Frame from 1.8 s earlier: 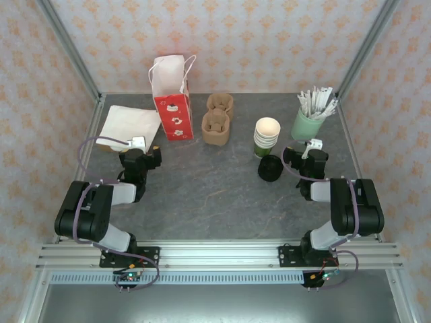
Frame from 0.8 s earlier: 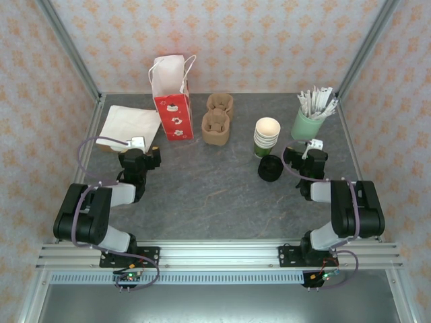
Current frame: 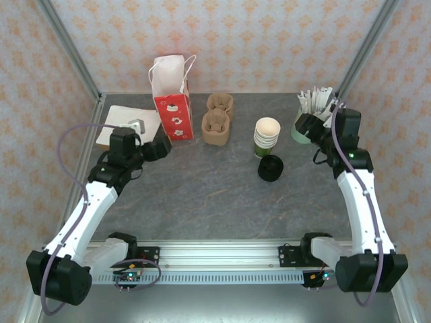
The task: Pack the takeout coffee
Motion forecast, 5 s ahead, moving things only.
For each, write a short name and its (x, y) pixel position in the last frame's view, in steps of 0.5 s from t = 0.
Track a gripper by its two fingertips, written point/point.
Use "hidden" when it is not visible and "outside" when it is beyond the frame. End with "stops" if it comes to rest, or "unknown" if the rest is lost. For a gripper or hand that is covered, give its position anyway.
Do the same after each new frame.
green paper cup: (266, 133) (266, 133) (266, 133) (266, 132) (265, 131) (260, 131) (252, 130) (234, 150) (223, 167) (221, 171) (221, 172)
robot's left gripper: (144, 146)/(166, 140) (173, 156)/(192, 151) (174, 155)/(192, 149) (174, 156)/(193, 150) (175, 156)/(194, 150) (174, 154)/(194, 148) (170, 148)/(190, 142) (164, 148)/(185, 141) stops
robot's right gripper: (302, 120)/(318, 130) (282, 128)/(292, 135) (277, 128)/(284, 133) (276, 130)/(279, 132) (278, 131)/(278, 131) (279, 124)/(280, 124) (278, 119)/(278, 120) (244, 152)/(244, 152) (234, 165)/(235, 165) (233, 167)/(235, 168) (232, 166)/(242, 168)

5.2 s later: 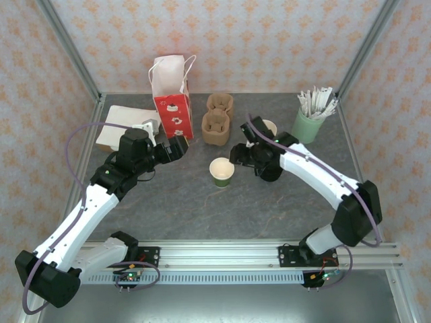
black plastic lid: (271, 166) (271, 166) (271, 166) (271, 166) (271, 166) (270, 165) (271, 164) (271, 162) (272, 160) (265, 154) (255, 147)
robot's left gripper: (163, 148)/(184, 141) (169, 150)/(190, 143) (174, 149)/(194, 143) (174, 148)/(194, 143) (174, 148)/(194, 143) (174, 148)/(194, 143) (173, 149)/(194, 143) (176, 147)/(195, 141) (180, 147)/(199, 141) (211, 147)/(227, 141) (235, 149)/(251, 143)
robot's right gripper: (234, 159)/(247, 161) (274, 157)/(288, 162) (278, 162)/(288, 167) (277, 165)/(286, 169) (278, 167)/(284, 169) (279, 166)/(283, 167) (280, 167)/(283, 168) (283, 163)/(285, 164) (283, 165)/(285, 166) (278, 157)/(281, 158) (264, 149)/(266, 150)

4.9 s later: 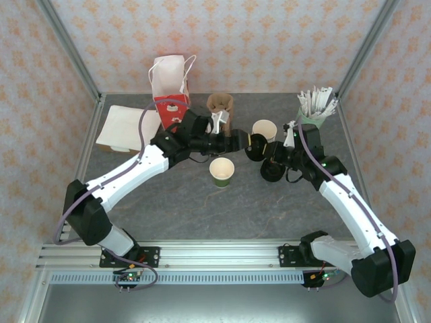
black plastic lid: (256, 147) (250, 145) (250, 145) (242, 147) (230, 149) (218, 151) (217, 151) (223, 151) (229, 150) (232, 151) (233, 149)
robot's left gripper: (233, 147)/(250, 142) (240, 146)/(252, 142) (243, 146)/(251, 143) (243, 146)/(248, 145) (234, 149)/(240, 149) (211, 145)/(217, 148) (209, 148)/(215, 153) (215, 149)/(220, 155) (221, 151)/(226, 156) (221, 148)/(229, 159) (207, 139)/(227, 159)
robot's right gripper: (266, 149)/(268, 150) (259, 147)/(261, 148) (258, 148)/(260, 148) (258, 148)/(260, 148) (256, 148)/(262, 150) (250, 133)/(257, 148) (236, 131)/(240, 149) (226, 135)/(229, 149) (226, 141)/(229, 152) (227, 148)/(230, 154) (231, 143)/(234, 148)

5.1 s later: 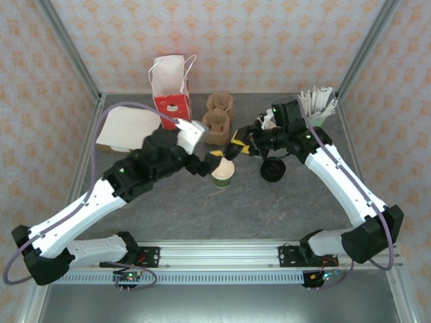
black plastic lid: (234, 149) (233, 142) (230, 145) (230, 147) (229, 145) (228, 146) (224, 147) (224, 160) (222, 164) stops
robot's left gripper: (198, 135)/(220, 152) (210, 140)/(227, 150) (216, 141)/(233, 151) (219, 142)/(233, 151) (220, 142)/(233, 149) (221, 142)/(233, 148) (215, 144)/(228, 151) (213, 156)/(226, 165) (212, 159)/(226, 169) (214, 161)/(227, 171) (215, 163)/(228, 173)
robot's right gripper: (232, 141)/(235, 145) (232, 137)/(234, 139) (228, 141)/(230, 143) (227, 143)/(229, 145) (226, 141)/(228, 143) (226, 139)/(229, 143) (227, 138)/(233, 145) (246, 150)/(257, 157) (253, 164)/(265, 170) stops

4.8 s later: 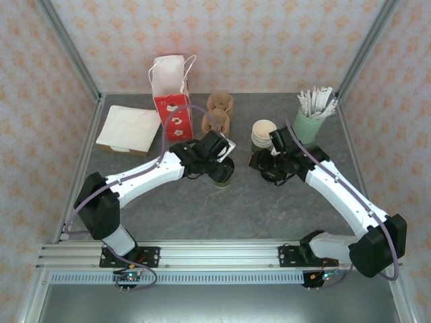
robot's left gripper: (214, 162)/(228, 172) (215, 163)/(228, 173) (214, 162)/(227, 172) (213, 161)/(228, 173) (214, 160)/(230, 173) (214, 158)/(231, 172) (194, 142)/(211, 145) (198, 163)/(208, 160) (201, 167)/(210, 164) stops
robot's right gripper: (253, 165)/(265, 171) (252, 165)/(264, 171) (252, 165)/(264, 171) (252, 165)/(264, 171) (251, 166)/(263, 172) (251, 165)/(263, 172) (245, 164)/(255, 169) (238, 162)/(247, 167) (237, 164)/(245, 168) (237, 165)/(244, 169) (236, 167)/(242, 171)

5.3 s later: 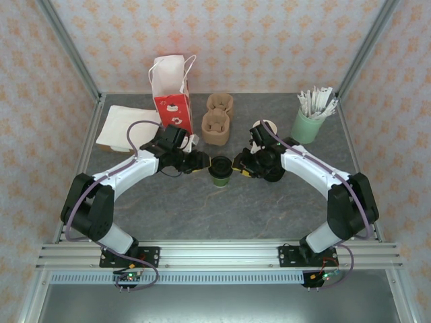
robot's right gripper: (234, 168)/(241, 172) (234, 165)/(240, 168) (232, 163)/(238, 167) (232, 166)/(237, 169) (232, 167)/(237, 170) (232, 167)/(237, 170) (232, 167)/(237, 170) (234, 162)/(240, 166) (226, 156)/(235, 161) (226, 157)/(236, 161) (231, 161)/(242, 165)

